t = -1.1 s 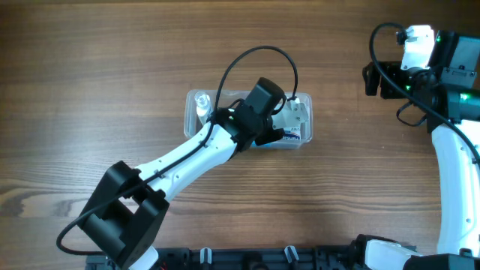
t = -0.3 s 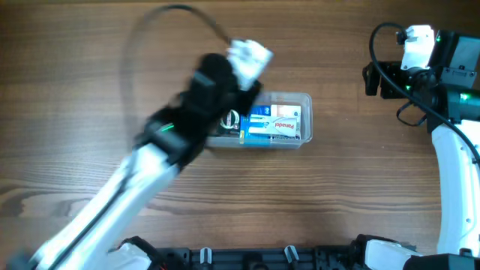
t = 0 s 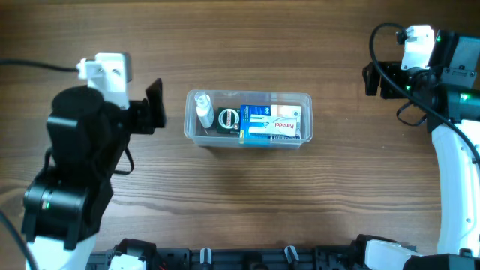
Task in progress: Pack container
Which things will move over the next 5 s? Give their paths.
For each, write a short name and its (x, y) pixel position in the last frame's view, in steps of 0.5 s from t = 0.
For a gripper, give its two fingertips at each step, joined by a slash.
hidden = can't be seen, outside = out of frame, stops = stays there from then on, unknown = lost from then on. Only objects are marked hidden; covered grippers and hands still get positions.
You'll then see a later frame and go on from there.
robot's left gripper: (125, 79)/(162, 82) (116, 81)/(165, 82) (115, 138)/(162, 140) (128, 137)/(170, 141) (136, 142)/(174, 145) stops
robot's right gripper: (365, 71)/(407, 68) (365, 71)/(407, 68) (365, 71)/(407, 68) (365, 71)/(407, 68) (365, 71)/(407, 68) (365, 71)/(407, 68) (365, 71)/(407, 68) (365, 71)/(407, 68) (382, 135)/(449, 117) (332, 149)/(381, 126) (348, 133)/(385, 130)

